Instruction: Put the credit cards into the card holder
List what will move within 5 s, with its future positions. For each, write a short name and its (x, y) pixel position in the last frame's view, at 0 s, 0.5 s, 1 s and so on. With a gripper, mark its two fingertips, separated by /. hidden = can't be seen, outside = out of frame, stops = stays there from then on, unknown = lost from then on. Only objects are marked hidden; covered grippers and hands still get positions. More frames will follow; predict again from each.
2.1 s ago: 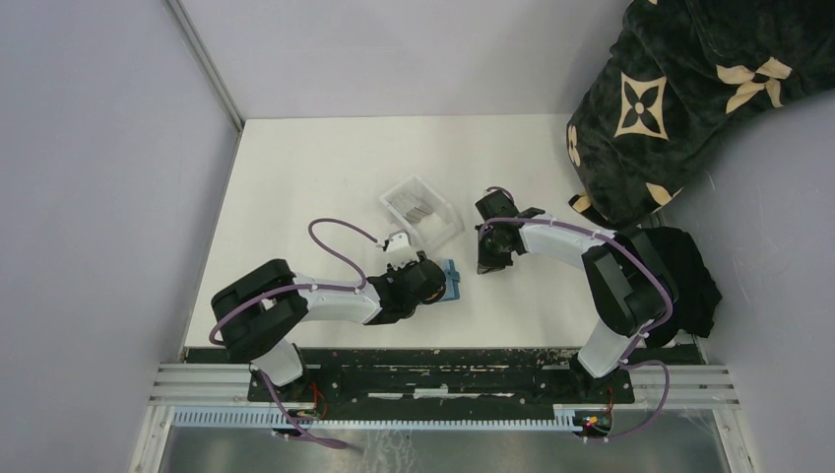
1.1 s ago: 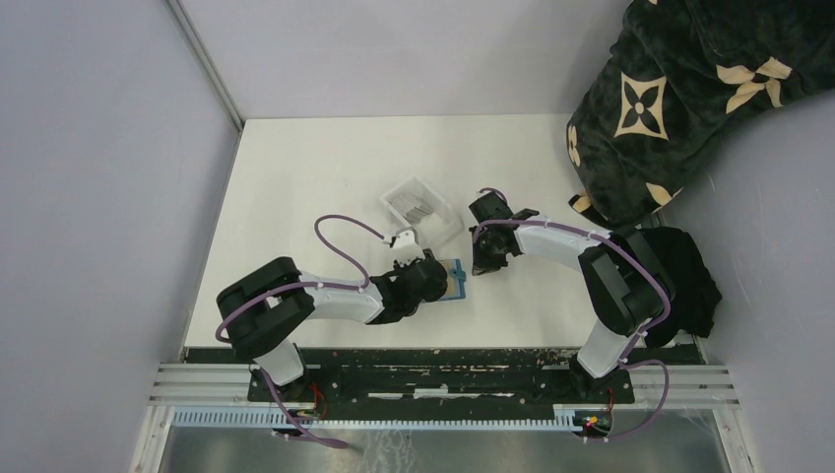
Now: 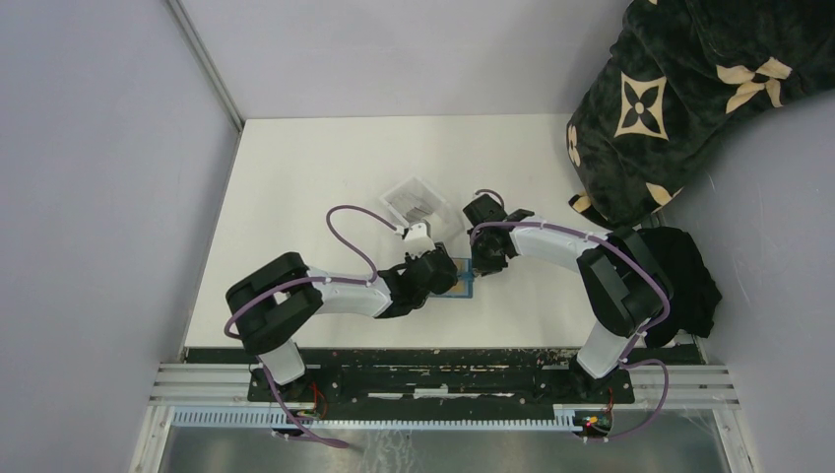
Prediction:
blue card holder: (440, 277) (440, 277) (440, 277) (445, 279) (450, 280) (454, 281) (460, 280) (468, 281) stops
robot's left gripper: (441, 270)/(455, 266) (422, 254)/(444, 247) (383, 273)/(407, 264) (402, 270)/(420, 260) (417, 272)/(434, 263) (419, 271)/(436, 262) (431, 261)/(446, 251) (453, 257)/(467, 249) (464, 265)/(479, 258) (466, 273)/(482, 266) (470, 277)/(486, 270)
robot's right gripper: (475, 273)/(480, 273) (470, 254)/(486, 253) (467, 256)/(483, 254) (470, 260)/(485, 258) (471, 264)/(487, 262) (466, 264)/(481, 263) (467, 264)/(482, 264) (474, 260)/(490, 260) (478, 267)/(495, 267) (482, 277)/(498, 277) (490, 279)/(506, 279)

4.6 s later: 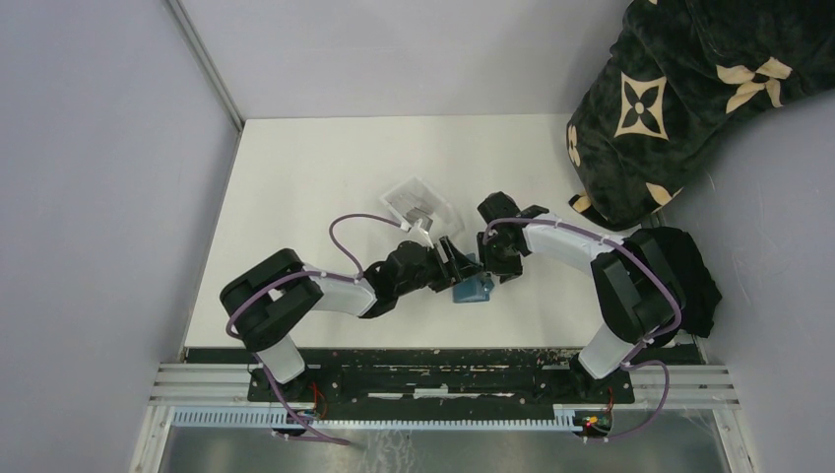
robot's right gripper: (484, 280)/(500, 280) (493, 279)/(509, 279) (500, 278)/(512, 278) (504, 275)/(509, 275) (502, 275)/(506, 275) (502, 275)/(504, 275) (502, 278)/(504, 278) (502, 277)/(502, 277) (501, 277)/(501, 277) stops

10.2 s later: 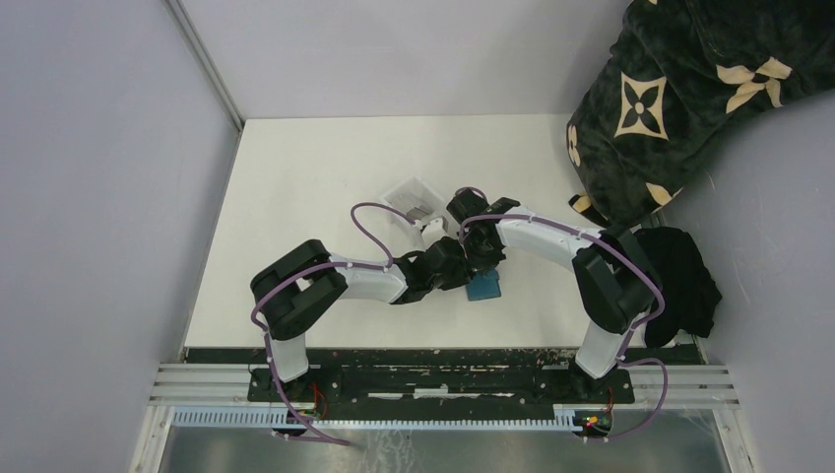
blue card holder: (483, 278) (483, 278) (483, 278) (487, 278) (492, 278) (493, 278) (494, 279) (499, 279) (504, 280) stops
robot's left gripper: (464, 275)/(474, 273) (464, 275)/(473, 273) (464, 276)/(473, 273) (464, 276)/(473, 273) (466, 276)/(475, 274) (471, 272)/(481, 271) (477, 270)/(487, 270) (479, 275)/(489, 275) (488, 276)/(496, 276) stops
robot's right gripper: (482, 272)/(482, 272) (481, 272)/(481, 272) (479, 272)/(479, 272) (487, 272)/(487, 272) (492, 272)/(492, 272) (493, 272)/(493, 272) (494, 273)/(494, 273) (500, 274)/(500, 274) (508, 277)/(508, 277) (508, 275)/(508, 275) (508, 267)/(509, 267)

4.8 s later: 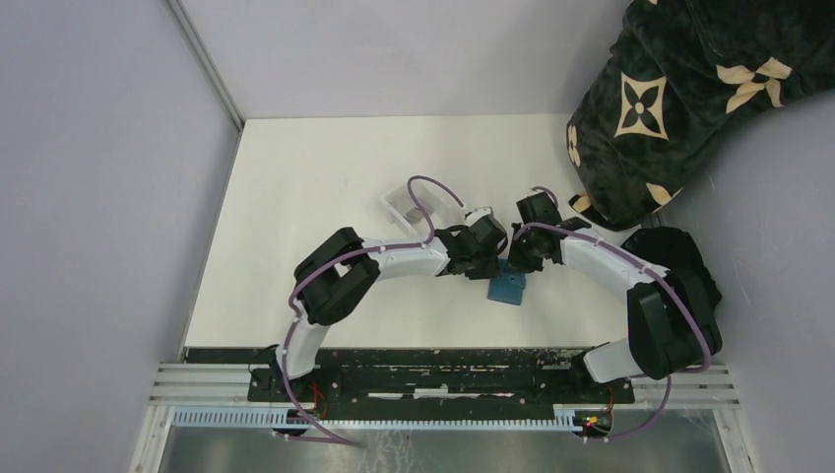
blue card holder: (508, 281) (508, 281) (508, 281) (508, 281) (508, 281) (508, 281) (508, 281) (508, 281) (507, 281) (494, 278) (476, 272)
robot's left gripper: (490, 277)/(497, 277) (490, 278)/(497, 277) (490, 278)/(497, 277) (490, 278)/(497, 277) (490, 278)/(497, 277) (490, 277)/(497, 277) (490, 277)/(497, 277) (490, 277)/(497, 277) (490, 277)/(497, 277) (479, 277)/(486, 276) (454, 270)/(460, 267)

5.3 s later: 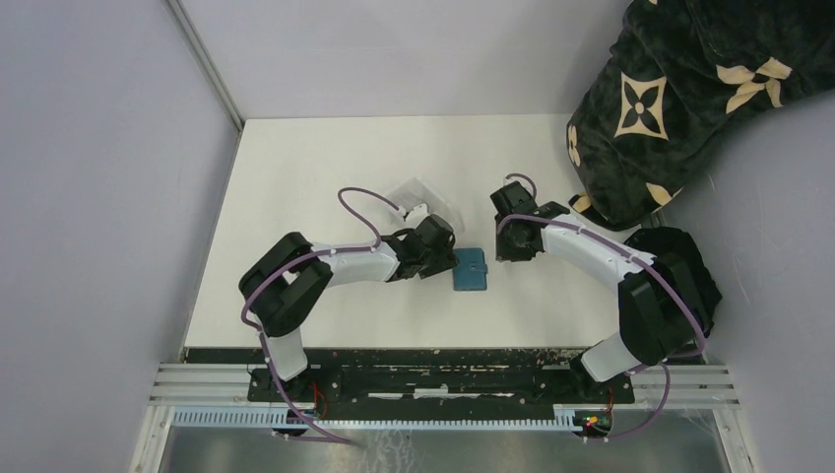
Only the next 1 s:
robot's left gripper: (438, 267)/(455, 261) (406, 226)/(436, 217) (325, 224)/(358, 209)
robot's right gripper: (502, 258)/(511, 258) (499, 234)/(520, 234) (509, 219)/(538, 221)

